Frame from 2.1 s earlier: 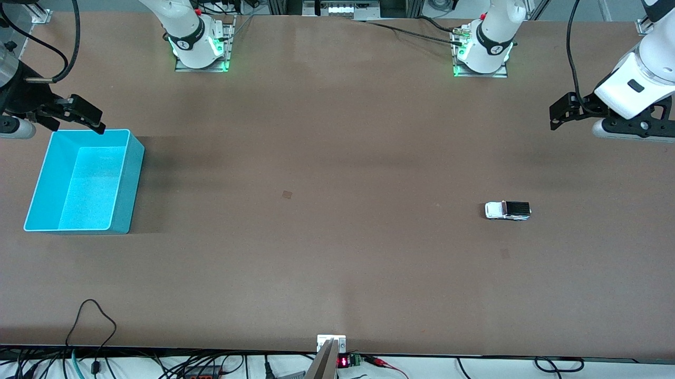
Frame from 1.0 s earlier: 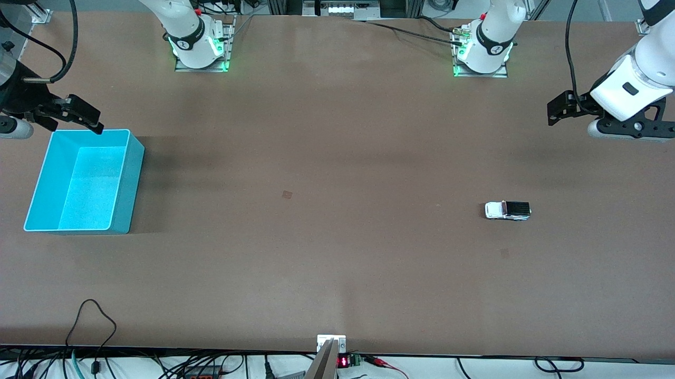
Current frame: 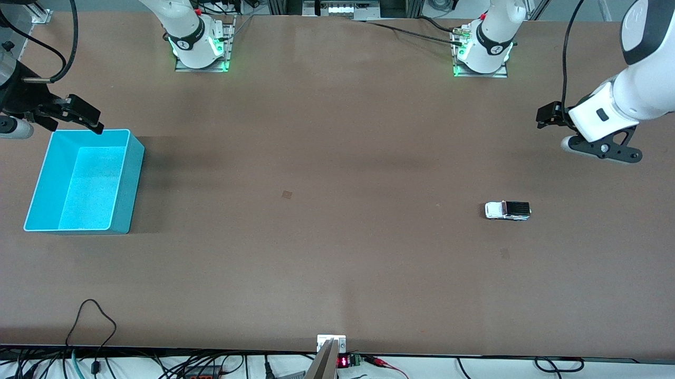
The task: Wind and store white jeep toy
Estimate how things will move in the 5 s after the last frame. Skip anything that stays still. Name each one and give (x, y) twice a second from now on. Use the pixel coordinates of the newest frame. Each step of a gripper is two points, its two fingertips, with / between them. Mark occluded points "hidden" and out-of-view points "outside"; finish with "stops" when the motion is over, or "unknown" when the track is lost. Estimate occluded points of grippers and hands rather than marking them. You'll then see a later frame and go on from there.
white toy jeep with black roof: (507, 211) (507, 211) (507, 211) (507, 211) (507, 211) (507, 211) (508, 210) (509, 209) (519, 209) (536, 210) (551, 211)
robot's left gripper: (541, 125)/(580, 134) (546, 149)/(573, 172) (535, 175)/(548, 204) (520, 190)/(527, 218) (513, 193)/(518, 220) (510, 195)/(515, 219) (511, 201)/(514, 215) (513, 201)/(514, 215) (519, 202)/(521, 216) (543, 203)/(545, 217) (558, 204)/(560, 218)

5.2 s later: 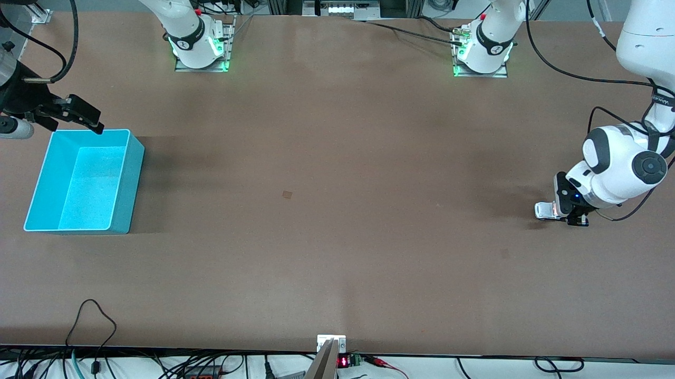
white toy jeep with black roof: (557, 212) (550, 211) (543, 211) (515, 209) (470, 206) (421, 202) (375, 199) (328, 196) (292, 194) (282, 193) (275, 193)
robot's left gripper: (561, 204)/(563, 218) (561, 200)/(564, 219) (560, 197)/(562, 224) (568, 184)/(574, 213) (569, 175)/(584, 205) (550, 154)/(578, 179) (555, 136)/(597, 149) (573, 139)/(618, 143) (567, 135)/(611, 140) stops
robot's right gripper: (59, 129)/(101, 131) (59, 129)/(101, 131) (59, 129)/(101, 131) (59, 129)/(101, 131) (59, 129)/(101, 131) (59, 129)/(101, 131) (59, 129)/(101, 131) (60, 129)/(101, 131) (60, 129)/(101, 131) (66, 129)/(107, 131) (106, 146)/(142, 131)

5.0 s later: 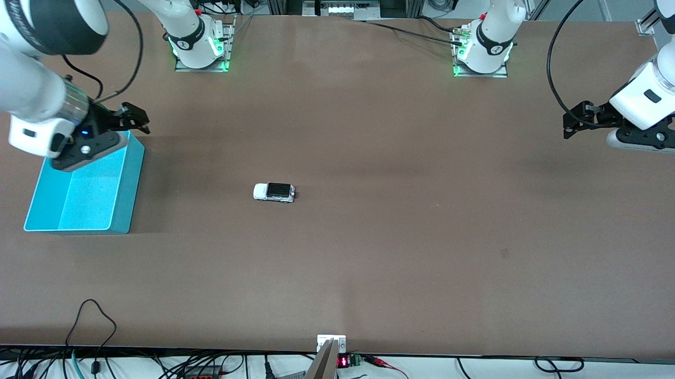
white toy jeep with black roof: (274, 193) (274, 193) (274, 193) (274, 193) (274, 193) (274, 193) (270, 193) (249, 195) (220, 192) (184, 177) (139, 168)
robot's right gripper: (110, 148)/(146, 131) (166, 177)/(183, 147) (215, 188)/(225, 158) (244, 195)/(251, 167) (262, 203)/(268, 178) (270, 202)/(276, 178) (273, 198)/(277, 185) (262, 203)/(267, 190) (212, 198)/(224, 186) (174, 174)/(191, 170) (122, 168)/(139, 170)

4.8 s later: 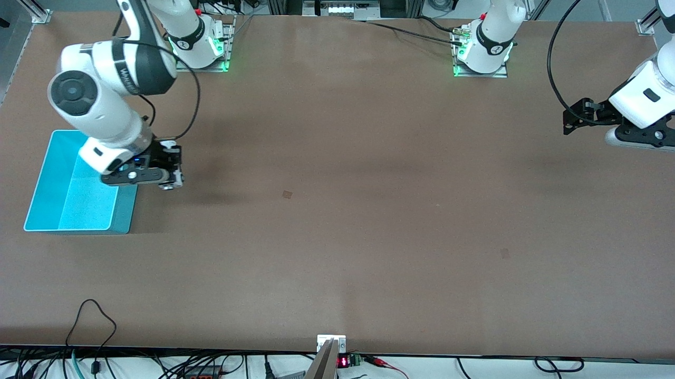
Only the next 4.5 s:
white toy jeep with black roof: (169, 167) (108, 168) (86, 166) (93, 166) (100, 166) stops
robot's right gripper: (156, 168)/(173, 167) (96, 169)/(114, 171) (74, 168)/(91, 169) (83, 169)/(99, 170) (89, 167)/(104, 168) (84, 167)/(109, 169) (72, 170)/(105, 170) (68, 168)/(106, 164) (74, 157)/(113, 155) (64, 133)/(108, 129)

